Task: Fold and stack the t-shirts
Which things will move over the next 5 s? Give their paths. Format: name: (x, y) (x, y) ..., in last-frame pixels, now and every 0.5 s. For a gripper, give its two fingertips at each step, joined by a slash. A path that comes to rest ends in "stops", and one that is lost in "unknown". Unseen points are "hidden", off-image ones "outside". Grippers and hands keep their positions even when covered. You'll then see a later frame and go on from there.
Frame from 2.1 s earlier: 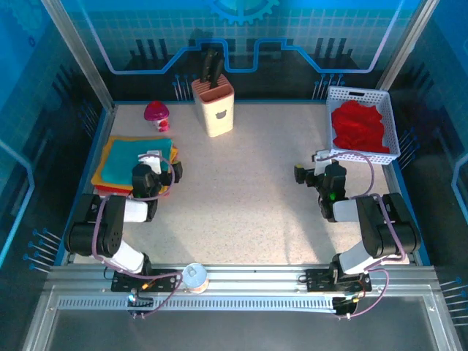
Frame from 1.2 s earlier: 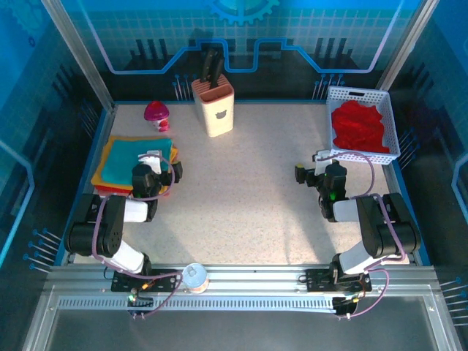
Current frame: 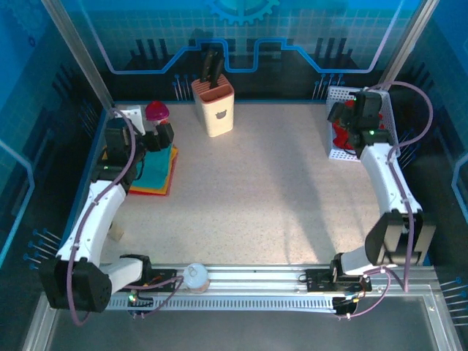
red t-shirt: (358, 127) (357, 127) (357, 126) (340, 127) (319, 130) (292, 147) (255, 188) (246, 203) stops
white perforated plastic basket: (362, 124) (362, 124) (362, 124) (362, 124) (362, 123) (358, 125) (349, 132) stops
robot's left gripper: (126, 128)/(155, 129) (137, 164)/(164, 166) (141, 175)/(167, 176) (144, 175)/(170, 175) (146, 172)/(172, 172) (146, 170)/(172, 169) (143, 176)/(169, 174) (176, 188)/(198, 188) (192, 207)/(210, 208) (202, 209)/(204, 209) (174, 178)/(175, 178)
robot's right gripper: (343, 110)/(369, 123) (341, 130)/(360, 143) (344, 142)/(353, 148) (359, 133)/(359, 133) (343, 118)/(344, 118) (275, 136)/(275, 136) (242, 188)/(247, 185) (273, 187)/(298, 187) (264, 214)/(280, 216) (264, 220)/(265, 220) (301, 200)/(301, 200)

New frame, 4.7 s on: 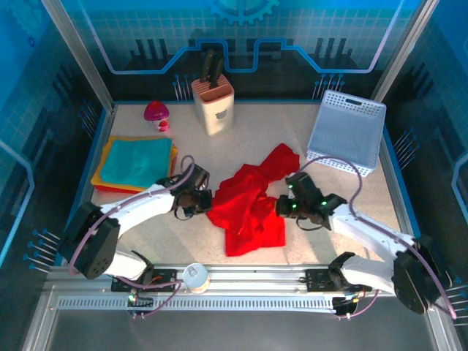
red t-shirt: (252, 203) (248, 204) (244, 205) (241, 205) (241, 205) (241, 205) (241, 205) (251, 197) (258, 160) (258, 130) (252, 137)
white perforated plastic basket: (347, 133) (348, 131) (349, 130) (350, 128) (356, 125) stops
robot's left gripper: (199, 201)/(199, 201) (165, 183)/(165, 183) (150, 205)/(160, 206) (156, 213)/(176, 211) (167, 213)/(186, 212) (184, 213)/(201, 215) (188, 205)/(189, 205) (177, 174)/(178, 174) (182, 123)/(182, 123) (178, 85)/(179, 85) (172, 79)/(173, 79)
robot's right gripper: (279, 205)/(280, 205) (304, 199)/(307, 200) (315, 176)/(337, 190) (339, 155)/(356, 172) (324, 160)/(344, 176) (281, 204)/(298, 205) (289, 209)/(292, 209) (301, 184)/(301, 184) (319, 135)/(319, 136) (336, 107)/(336, 107) (337, 98)/(337, 98)

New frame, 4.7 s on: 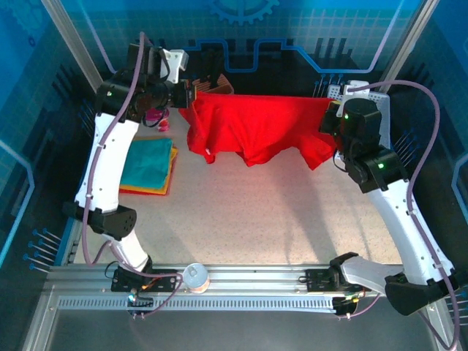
red t-shirt: (257, 124) (249, 146) (240, 167) (252, 196) (252, 197) (252, 197) (250, 192) (248, 188) (244, 185) stops
robot's left gripper: (176, 89)/(177, 89) (177, 68)/(177, 69) (164, 162)/(165, 163) (156, 198)/(174, 201) (193, 148)/(208, 152) (230, 144)/(240, 152) (221, 149)/(221, 150) (206, 102)/(207, 103) (184, 90)/(185, 90) (180, 136)/(181, 137) (174, 130)/(175, 130)
robot's right gripper: (341, 104)/(341, 104) (332, 93)/(333, 93) (307, 175)/(308, 175) (303, 208)/(326, 212) (294, 180)/(321, 185) (292, 183)/(318, 187) (292, 183)/(318, 188) (289, 187)/(314, 192) (300, 182)/(323, 190) (289, 157)/(306, 162) (292, 180)/(303, 183)

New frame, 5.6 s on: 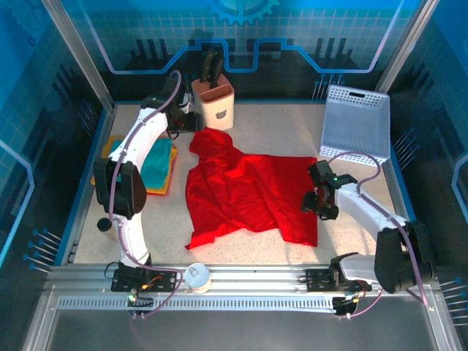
red t-shirt: (247, 189) (247, 189) (247, 189) (247, 189) (248, 189) (249, 187) (248, 187) (243, 195) (238, 202) (236, 205) (236, 205)
robot's left gripper: (172, 123)/(187, 127) (175, 178)/(192, 183) (174, 226)/(191, 231) (183, 231)/(197, 234) (193, 224)/(194, 224) (191, 207)/(192, 207) (185, 207)/(186, 207) (169, 228)/(169, 227) (153, 244)/(168, 241) (167, 206)/(185, 205) (171, 198)/(189, 198)
robot's right gripper: (309, 207)/(327, 213) (300, 179)/(323, 185) (300, 186)/(323, 193) (305, 221)/(325, 230) (300, 233)/(315, 239) (293, 232)/(312, 235) (300, 233)/(300, 233) (317, 233)/(318, 233) (311, 220)/(325, 223) (293, 171)/(316, 177) (287, 157)/(303, 161)

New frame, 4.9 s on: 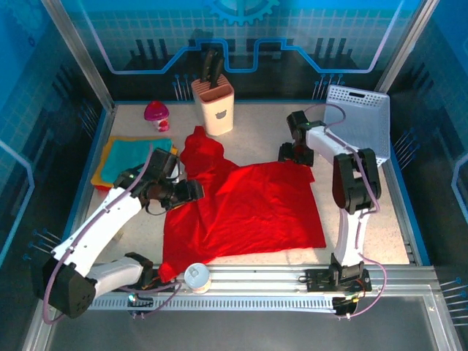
red t-shirt: (236, 205) (236, 205) (236, 205) (235, 207) (230, 212) (230, 212) (230, 212) (236, 205) (242, 198) (245, 194) (245, 194)
robot's left gripper: (172, 194)/(190, 194) (171, 199)/(189, 199) (170, 197)/(195, 197) (170, 192)/(195, 192) (169, 189)/(194, 189) (169, 188)/(194, 189) (169, 189)/(194, 189) (158, 169)/(184, 167) (171, 138)/(185, 138) (177, 136)/(193, 135) (180, 138)/(192, 137)
robot's right gripper: (287, 159)/(305, 163) (292, 161)/(310, 165) (300, 160)/(301, 160) (293, 168)/(294, 168) (291, 222)/(307, 224) (307, 205)/(317, 210) (304, 207)/(305, 207) (305, 156)/(305, 156) (307, 123)/(307, 123) (305, 124)/(305, 124) (305, 127)/(306, 127)

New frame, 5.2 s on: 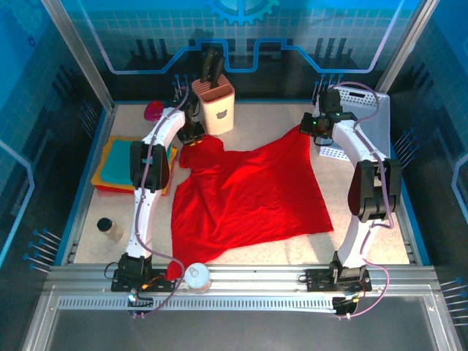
red t-shirt: (245, 195) (245, 190) (244, 184) (244, 185) (244, 186) (244, 186) (245, 187) stops
robot's left gripper: (185, 140)/(188, 140) (173, 117)/(173, 117) (166, 106)/(174, 106) (155, 131)/(174, 131) (156, 186)/(170, 187) (160, 189)/(171, 190) (164, 195)/(165, 195) (156, 200)/(156, 200) (146, 203)/(157, 203) (163, 201)/(179, 201) (171, 196)/(186, 196)
robot's right gripper: (307, 127)/(307, 127) (311, 120)/(311, 120) (309, 117)/(315, 120) (301, 127)/(323, 137) (294, 168)/(317, 176) (276, 165)/(299, 169) (275, 164)/(297, 169) (293, 164)/(313, 173) (298, 167)/(319, 178) (291, 176)/(315, 185) (293, 203)/(316, 212)

